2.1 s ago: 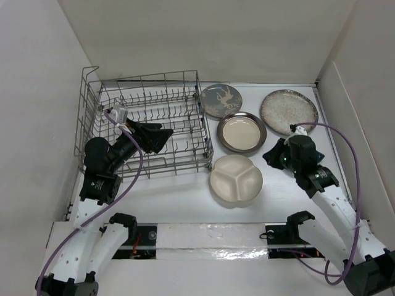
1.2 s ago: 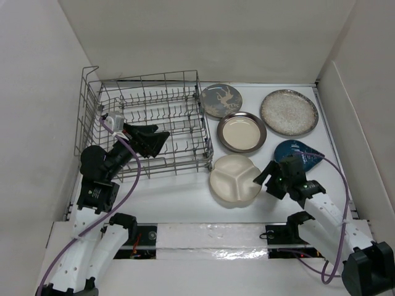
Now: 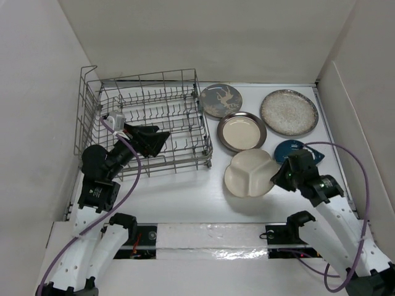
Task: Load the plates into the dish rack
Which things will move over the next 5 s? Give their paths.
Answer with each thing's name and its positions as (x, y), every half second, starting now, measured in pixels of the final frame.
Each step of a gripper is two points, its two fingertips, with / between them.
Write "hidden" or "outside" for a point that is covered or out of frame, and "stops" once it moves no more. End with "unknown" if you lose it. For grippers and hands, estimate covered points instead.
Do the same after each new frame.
cream divided plate: (252, 173) (234, 131) (209, 109) (196, 107) (187, 110) (175, 93) (169, 91) (182, 94) (190, 108) (190, 115) (187, 114)
robot's left gripper: (159, 126)/(169, 131) (174, 121)/(177, 122) (172, 114)/(182, 117) (170, 113)/(180, 113) (169, 114)/(174, 113) (155, 94)/(161, 93) (160, 93)/(166, 93) (178, 90)/(185, 91) (184, 109)/(190, 110) (182, 116)/(188, 116) (178, 118)/(185, 118)
robot's right gripper: (270, 179)/(271, 179) (263, 131)/(264, 132) (228, 112)/(229, 112) (216, 109)/(217, 110) (203, 113)/(204, 115) (216, 97)/(222, 101) (230, 112)/(239, 113) (232, 127)/(243, 127) (236, 132)/(246, 132) stops

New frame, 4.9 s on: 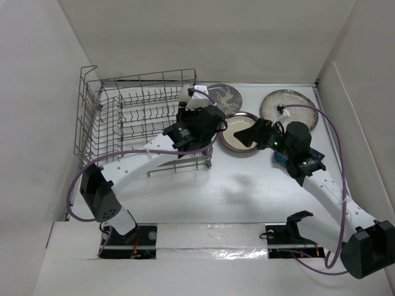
cream divided plate: (186, 112) (190, 120) (192, 125) stops
cream plate with dark metallic rim: (242, 132) (242, 132) (242, 132) (242, 132) (242, 132) (242, 132) (238, 131) (255, 134) (247, 97) (226, 98) (212, 102)
robot's left gripper: (178, 115)/(185, 115) (183, 122)/(190, 123) (186, 126)/(192, 127) (182, 122)/(201, 122) (168, 110)/(192, 109) (151, 119)/(174, 120) (155, 119)/(178, 122) (183, 119)/(194, 121) (191, 112)/(212, 117) (185, 106)/(204, 109) (192, 109)/(195, 110)
robot's right gripper: (234, 133)/(245, 134) (234, 135)/(245, 135) (236, 135)/(246, 136) (253, 138)/(261, 142) (250, 147)/(260, 157) (246, 142)/(252, 151) (247, 146)/(247, 146) (267, 148)/(267, 148) (264, 114)/(264, 114) (242, 114)/(242, 114) (232, 112)/(232, 112)

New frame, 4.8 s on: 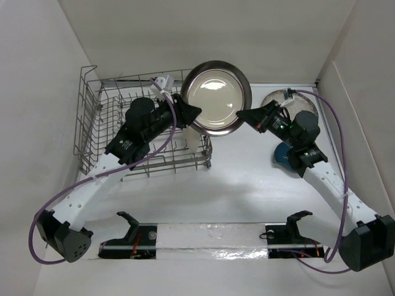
cream plate with dark metallic rim: (216, 99) (206, 108) (169, 102) hidden hidden (171, 116) (174, 120) (180, 125) stops
robot's left gripper: (196, 108)/(200, 109) (183, 112)/(187, 113) (147, 102)/(151, 102) (142, 106)/(146, 105) (151, 105)/(154, 105) (163, 106)/(166, 106) (167, 114)/(171, 114) (174, 117)/(177, 117) (174, 121)/(187, 123) (161, 112)/(179, 112) (165, 129)/(167, 130)
robot's right gripper: (236, 112)/(236, 112) (224, 112)/(226, 116) (230, 111)/(235, 114) (237, 116)/(247, 118) (236, 120)/(247, 122) (237, 124)/(248, 125) (237, 126)/(248, 127) (239, 132)/(250, 135) (243, 130)/(254, 134) (279, 138)/(279, 138) (317, 156)/(324, 174)

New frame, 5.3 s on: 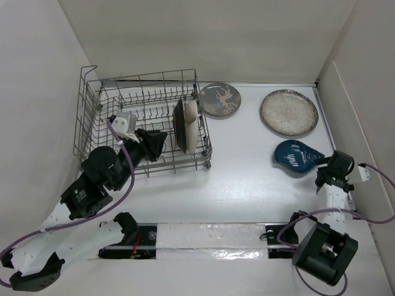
blue shell-shaped plate: (297, 156) (296, 155) (295, 154) (283, 144) (249, 118) (221, 119) (201, 116) hidden hidden hidden hidden
robot's left gripper: (161, 130)/(167, 132) (161, 131)/(170, 134) (163, 130)/(172, 133) (179, 129)/(187, 131) (195, 112)/(212, 118) (203, 115)/(212, 118) (188, 113)/(193, 114) (143, 96)/(149, 95) (142, 107)/(148, 107) (146, 118)/(150, 118) (145, 124)/(149, 124)
robot's right gripper: (323, 165)/(328, 183) (303, 162)/(309, 176) (302, 165)/(302, 165) (296, 153)/(296, 154) (260, 119)/(260, 120) (234, 120)/(234, 120) (224, 116)/(228, 116) (227, 114)/(232, 113) (231, 122)/(239, 121) (231, 127)/(240, 126) (232, 129)/(240, 127)

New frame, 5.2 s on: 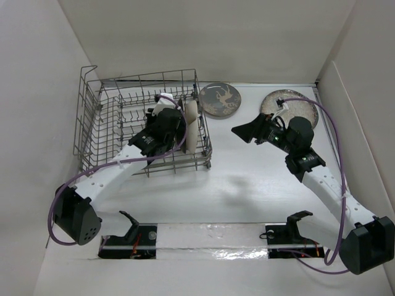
gray plate with deer pattern: (220, 99) (220, 99) (220, 99) (220, 99) (220, 99) (220, 99) (220, 99) (219, 98) (226, 105) (233, 120) (237, 136)
robot's left gripper: (148, 124)/(152, 124) (153, 129)/(157, 129) (148, 123)/(152, 124) (148, 127)/(152, 127) (150, 131)/(155, 132) (144, 129)/(161, 129) (135, 115)/(153, 112) (140, 116)/(157, 116) (142, 117)/(159, 117) (153, 119)/(169, 119) (153, 119)/(169, 119)
robot's right gripper: (232, 128)/(240, 127) (232, 128)/(240, 127) (232, 128)/(240, 128) (232, 129)/(240, 128) (231, 127)/(240, 129) (236, 115)/(246, 124) (233, 109)/(240, 117) (225, 109)/(228, 114) (231, 115)/(231, 115) (249, 144)/(249, 144) (246, 155)/(247, 156)

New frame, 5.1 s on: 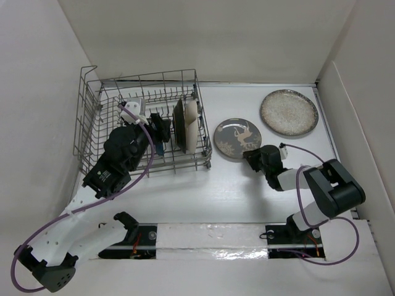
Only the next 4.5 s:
gray plate with deer pattern: (238, 139) (237, 138) (242, 133) (254, 110) (242, 103) (221, 107) (187, 108) (142, 104) hidden hidden
robot's left gripper: (153, 118)/(169, 119) (153, 118)/(169, 119) (160, 119)/(175, 120) (192, 122)/(208, 127) (199, 113)/(216, 117) (207, 108)/(209, 108) (174, 108)/(178, 109) (127, 108)/(132, 107) (129, 123)/(134, 123) (137, 128)/(141, 128)
robot's right gripper: (245, 152)/(247, 156) (242, 150)/(242, 150) (250, 150)/(250, 150) (276, 122)/(276, 122) (257, 121)/(257, 121) (238, 125)/(238, 125) (231, 118)/(231, 121) (240, 118)/(242, 120) (242, 123)/(245, 125) (241, 124)/(244, 126)

